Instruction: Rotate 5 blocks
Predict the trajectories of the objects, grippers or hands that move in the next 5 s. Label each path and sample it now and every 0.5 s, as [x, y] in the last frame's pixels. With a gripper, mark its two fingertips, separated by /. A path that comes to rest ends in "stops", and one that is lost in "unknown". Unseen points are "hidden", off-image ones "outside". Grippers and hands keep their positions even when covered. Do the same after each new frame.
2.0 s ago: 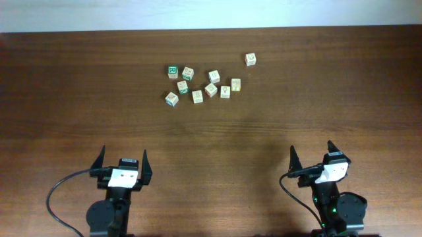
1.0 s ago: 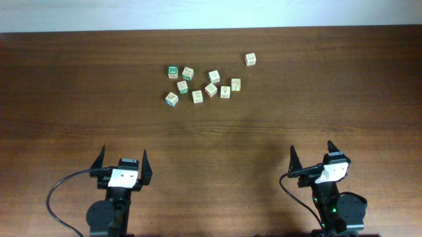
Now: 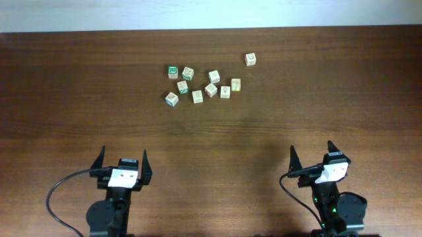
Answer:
yellow-sided wooden block: [236, 84] [236, 84] [236, 84] [236, 84] [236, 84] [236, 84] [236, 84] [239, 94] [242, 106] [245, 116] [246, 119]
robot's left gripper: [105, 147]/[142, 151] [103, 148]/[140, 149] [100, 144]/[139, 145] [98, 135]/[137, 137] [112, 101]/[149, 110] [123, 65]/[156, 72] [125, 62]/[157, 67] stops
robot's right gripper: [293, 147]/[327, 142] [293, 146]/[328, 140] [296, 143]/[331, 138] [296, 133]/[332, 127] [289, 104]/[323, 96] [265, 61]/[293, 55] [233, 62]/[257, 59] [231, 76]/[245, 77] [237, 93]/[245, 93] [242, 116]/[250, 116] [230, 96]/[244, 96]

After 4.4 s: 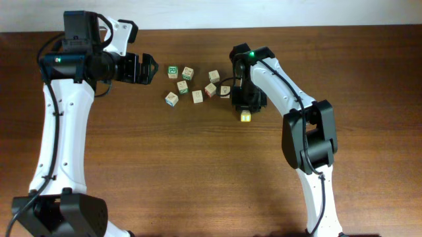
wooden block with ice cream picture: [226, 92] [226, 92] [226, 92] [226, 92] [226, 92] [226, 95] [229, 105] [232, 118] [233, 122] stops
robot's right gripper: [242, 113]/[249, 113] [235, 100]/[249, 100] [208, 90]/[223, 89] [204, 90]/[221, 89] [214, 85]/[228, 84] [222, 90]/[230, 91] [228, 120]/[238, 120] [222, 94]/[235, 94] [256, 113]/[267, 114] [256, 121]/[266, 122] [250, 119]/[260, 120]

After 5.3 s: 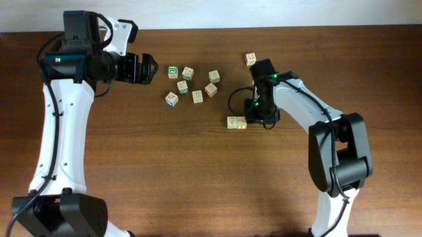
red-sided wooden block: [211, 90] [211, 90] [211, 90] [211, 90] hidden hidden hidden [217, 124] stops
pale wooden letter block: [197, 97] [197, 97] [197, 97] [197, 97] [197, 97] [197, 97] [197, 97] [198, 99] [200, 108] [202, 117] [204, 123]
robot's right gripper: [248, 121]/[258, 121] [204, 67]/[220, 69] [204, 84]/[216, 83] [204, 87]/[216, 84] [204, 88]/[215, 86] [208, 95]/[215, 94] [210, 121]/[217, 120] [208, 119]/[221, 118] [189, 99]/[203, 95] [196, 112]/[203, 110] [199, 127]/[211, 126]

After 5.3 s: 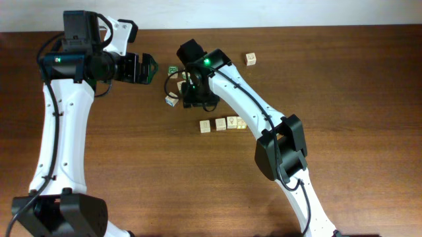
blue-sided wooden block: [171, 99] [171, 99] [171, 99] hidden hidden [194, 127] stops
robot's left gripper: [125, 62]/[157, 67] [126, 66]/[158, 71] [163, 89]/[183, 93] [170, 99]/[177, 100] [181, 120]/[189, 120] [192, 125]/[201, 125] [184, 128]/[200, 128] [157, 67]/[177, 66] [145, 105]/[159, 103] [138, 110]/[156, 106] [138, 112]/[156, 107]
robot's right gripper: [187, 107]/[201, 105] [256, 70]/[271, 75] [268, 70]/[286, 75] [268, 70]/[286, 75] [262, 71]/[281, 76] [262, 73]/[281, 77] [262, 75]/[281, 79] [281, 43]/[304, 46] [253, 105]/[271, 106] [257, 117]/[263, 117] [242, 123]/[247, 122]

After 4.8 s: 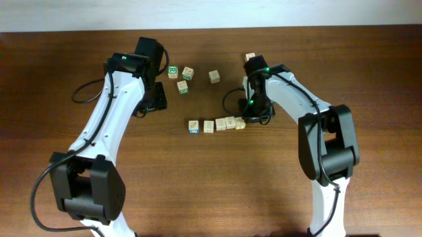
yellow-sided wooden block: [240, 123] [229, 128] [220, 130] stops
wooden block with ice cream picture: [230, 122] [220, 126] [210, 128] stops
red-sided wooden block: [220, 124] [210, 126] [200, 128] stops
pale wooden letter block: [208, 126] [200, 128] [191, 128] stops
blue-sided wooden block: [194, 126] [191, 127] [181, 127] stops
robot's left gripper: [138, 111]/[156, 107] [138, 112]/[156, 107] [144, 111]/[158, 108] [177, 108]/[178, 108] [182, 117]/[182, 117] [184, 120]/[185, 120] [157, 89]/[160, 88] [138, 92]/[142, 91] stops
robot's right gripper: [245, 122]/[250, 121] [236, 128]/[241, 128] [225, 124]/[241, 123] [231, 104]/[246, 106] [232, 105]/[246, 107] [232, 105]/[246, 107] [223, 102]/[237, 103] [201, 112]/[210, 112] [202, 117]/[208, 117] stops

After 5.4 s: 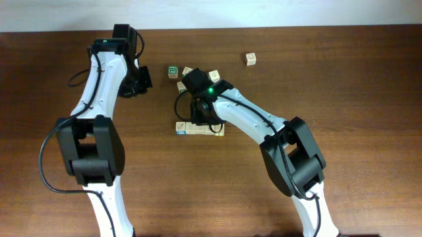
robot's left gripper: [138, 94]/[142, 93] [138, 94]/[142, 93] [138, 94]/[142, 93] [110, 75]/[118, 73] [64, 90]/[86, 79] [64, 91]/[87, 80] [94, 87]/[115, 80] [134, 83]/[157, 80] [131, 83]/[164, 79] [152, 100]/[173, 98] [169, 128]/[169, 128]
robot's right gripper: [201, 120]/[208, 120] [201, 120]/[208, 120] [199, 119]/[209, 119] [171, 103]/[184, 100] [161, 127]/[173, 123] [162, 128]/[174, 123] [199, 65]/[214, 63] [257, 47]/[273, 45] [259, 100]/[271, 101] [249, 113]/[254, 113] [246, 125]/[246, 125]

